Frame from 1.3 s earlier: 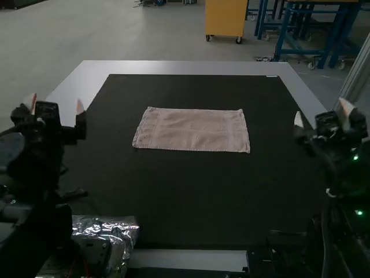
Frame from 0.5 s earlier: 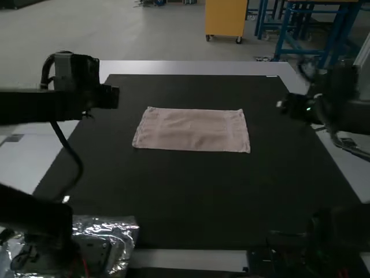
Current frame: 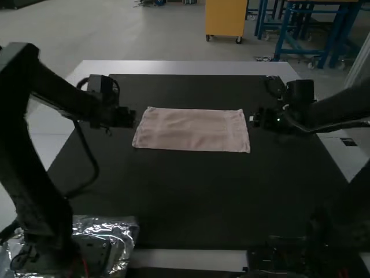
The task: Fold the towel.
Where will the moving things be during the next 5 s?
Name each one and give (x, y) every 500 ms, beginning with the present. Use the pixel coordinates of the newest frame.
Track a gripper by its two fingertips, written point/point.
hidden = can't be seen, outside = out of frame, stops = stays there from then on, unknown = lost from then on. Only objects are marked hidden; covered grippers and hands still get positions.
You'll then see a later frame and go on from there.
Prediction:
pink towel: (193, 130) (193, 130) (193, 130) (193, 130) (193, 129) (193, 129) (192, 128) (191, 128) (191, 131) (191, 137) (190, 138)
robot's left gripper: (111, 119)/(135, 119) (127, 114)/(148, 113) (132, 116)/(152, 115) (132, 117)/(152, 116) (133, 119)/(152, 119) (145, 117)/(145, 117) (144, 105)/(144, 105) (137, 107)/(137, 107) (133, 113)/(133, 113) (121, 131)/(135, 131) (111, 124)/(133, 121)
robot's right gripper: (251, 118)/(274, 118) (245, 115)/(265, 114) (239, 117)/(258, 116) (232, 119)/(251, 118) (231, 119)/(250, 117) (241, 119)/(241, 119) (243, 113)/(243, 113) (245, 112)/(245, 112) (246, 120)/(246, 120) (240, 137)/(252, 138) (237, 132)/(255, 133)

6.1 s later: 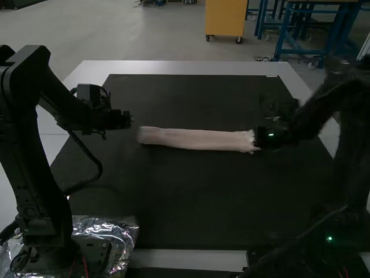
pink towel: (198, 140) (204, 139) (201, 139) (194, 138) (190, 137) (188, 137) stops
robot's left gripper: (111, 122)/(133, 118) (115, 119)/(137, 116) (115, 117)/(137, 115) (115, 113)/(137, 111) (115, 112)/(137, 110) (114, 110)/(136, 108) (111, 108)/(134, 106) (111, 108)/(133, 105) (110, 106)/(133, 104) (114, 69)/(139, 68) (90, 33)/(123, 36)
robot's right gripper: (250, 138)/(250, 138) (257, 125)/(257, 125) (213, 122)/(213, 122) (191, 124)/(191, 124) (173, 123)/(177, 122) (178, 99)/(178, 99) (186, 120)/(186, 120) (183, 129)/(183, 129) (171, 136)/(171, 136) (184, 70)/(201, 72) outside/(269, 1)

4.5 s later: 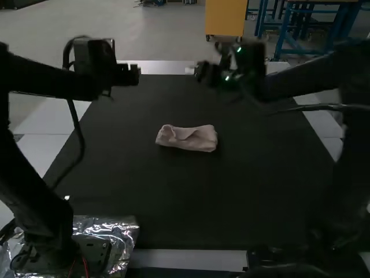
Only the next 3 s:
robot's left gripper: (114, 69)/(139, 68) (90, 33)/(123, 36) (41, 11)/(85, 13) outside/(25, 7) (20, 59)/(68, 62) (68, 99)/(104, 105) (84, 123)/(115, 128)
robot's right gripper: (184, 70)/(201, 72) outside/(269, 1) outside (344, 7)/outside (323, 56)/(369, 53) (302, 108)/(341, 103) (295, 135)/(330, 131)

